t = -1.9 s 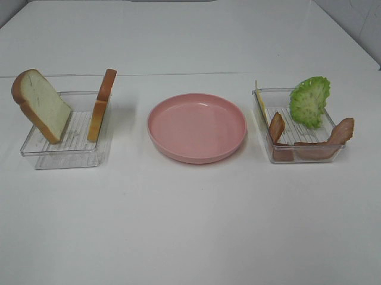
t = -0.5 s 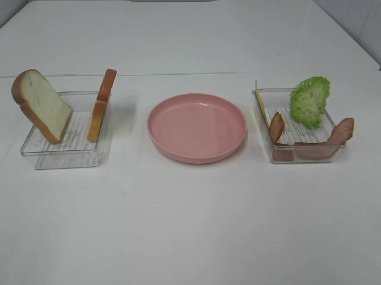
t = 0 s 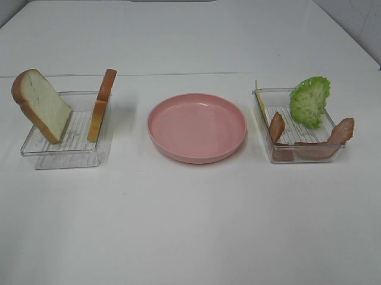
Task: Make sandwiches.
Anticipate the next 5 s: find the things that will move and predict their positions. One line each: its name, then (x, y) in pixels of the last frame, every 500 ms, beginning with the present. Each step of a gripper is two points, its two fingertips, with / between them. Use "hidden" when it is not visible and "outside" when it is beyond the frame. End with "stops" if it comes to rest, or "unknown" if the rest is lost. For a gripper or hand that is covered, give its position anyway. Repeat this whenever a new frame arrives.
white bread slice: (42, 106) (42, 106) (42, 106) (42, 106) (42, 106) (43, 107) (36, 84) (22, 43) (109, 12) (180, 43) (207, 80)
left gripper: outside outside outside (16, 77)/(0, 90) (41, 85)/(3, 99) (39, 94)/(13, 101) outside outside outside (182, 39)/(168, 43) (197, 68)/(184, 71)

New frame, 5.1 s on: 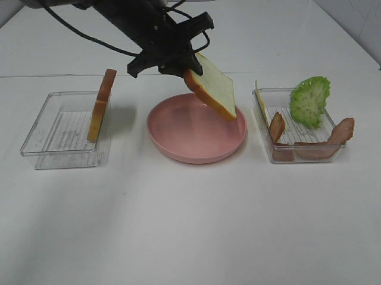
white bread slice: (211, 87) (210, 102) (209, 118) (199, 119) (199, 118) (195, 126) stops
left gripper: (201, 75)/(188, 78) (201, 90)/(187, 93) (201, 105)/(187, 107) (211, 96)/(170, 112) (213, 86)/(168, 100) (208, 68)/(160, 78) (165, 49)/(117, 52) (68, 34)/(29, 36) outside outside outside

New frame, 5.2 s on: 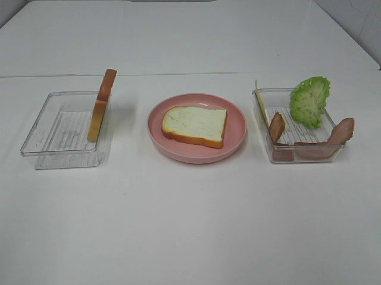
green lettuce leaf: (310, 102) (310, 102) (310, 102) (310, 102) (310, 102) (310, 102) (310, 102) (310, 102) (310, 102) (310, 102) (312, 95)
right gripper: outside outside outside outside outside outside outside outside (305, 75)/(351, 80) (302, 94)/(340, 101) (317, 89)/(327, 91)

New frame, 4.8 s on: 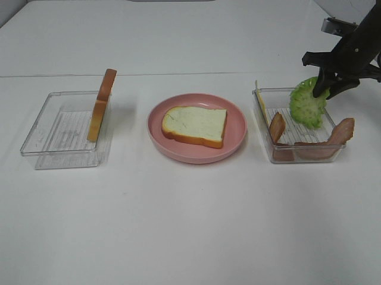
green lettuce leaf: (310, 102) (316, 84) (285, 45) (201, 58) (163, 101) (176, 119) (182, 120) (186, 118) (190, 120) stops
right gripper: (315, 97)/(327, 99) (320, 78)/(327, 78) (291, 38)/(297, 37) (206, 51)/(212, 49) (165, 95)/(171, 94) (180, 114)/(185, 111) (188, 114)/(193, 112) (191, 112)/(195, 109) (189, 107)/(210, 98) (198, 89)/(237, 74) (246, 53)/(293, 39)

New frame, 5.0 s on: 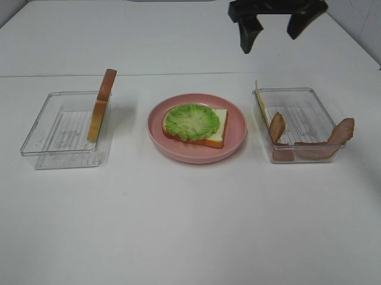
long bacon strip: (327, 143) (327, 143) (327, 143) (327, 143) (327, 143) (327, 143) (319, 136) (288, 96) (246, 75) (192, 82) (177, 88)
right gripper: (246, 53)/(293, 39) (317, 48)/(367, 48) (358, 98)/(380, 104) (340, 127)/(380, 138) (324, 130)/(360, 141) (335, 135)/(349, 139) (333, 128)/(337, 129) (295, 89)/(300, 89) (249, 69)/(254, 68) (191, 76)/(195, 76) (175, 81)/(179, 81)

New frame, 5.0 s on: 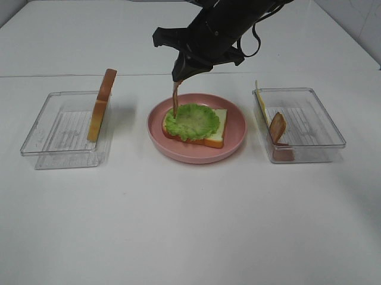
long bacon strip: (177, 88) (175, 88) (178, 92) (197, 110) (202, 112) (206, 114) stops
right gripper: (175, 81)/(179, 81) (176, 82)/(180, 81) (181, 86)/(185, 85) (203, 103)/(208, 101) (211, 105)/(220, 102) (216, 93)/(250, 83) (225, 81)/(276, 66) (243, 88)/(296, 75) (260, 122)/(311, 113) (259, 136)/(301, 129) (273, 141)/(282, 139)

